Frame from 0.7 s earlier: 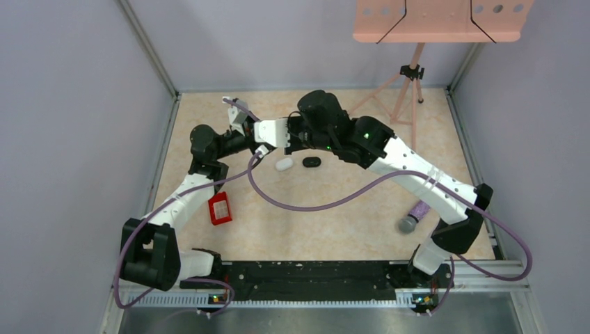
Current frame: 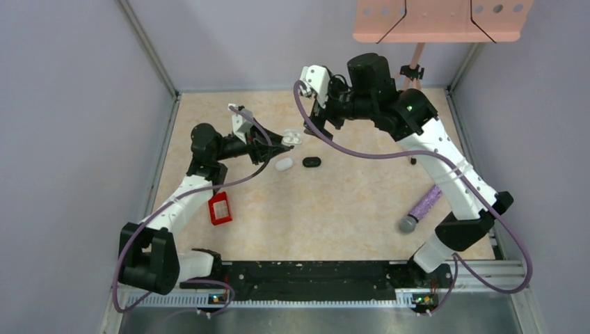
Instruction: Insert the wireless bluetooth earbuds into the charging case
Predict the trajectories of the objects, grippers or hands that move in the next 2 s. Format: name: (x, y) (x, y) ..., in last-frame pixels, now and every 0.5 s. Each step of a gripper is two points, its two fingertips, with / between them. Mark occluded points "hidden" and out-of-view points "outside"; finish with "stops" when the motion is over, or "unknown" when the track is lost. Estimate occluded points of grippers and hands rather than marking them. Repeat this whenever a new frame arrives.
white earbud charging case: (292, 137) (289, 140) (290, 143) (295, 161) (299, 191)
robot's left gripper: (289, 141)/(290, 146) (287, 145)/(288, 151) (287, 135)/(289, 140) (297, 178)/(299, 181) (292, 190)/(301, 195)
robot's right gripper: (304, 131)/(313, 99) (292, 156)/(294, 128) (296, 155)/(298, 128) (349, 170)/(364, 144) (347, 165)/(365, 143)

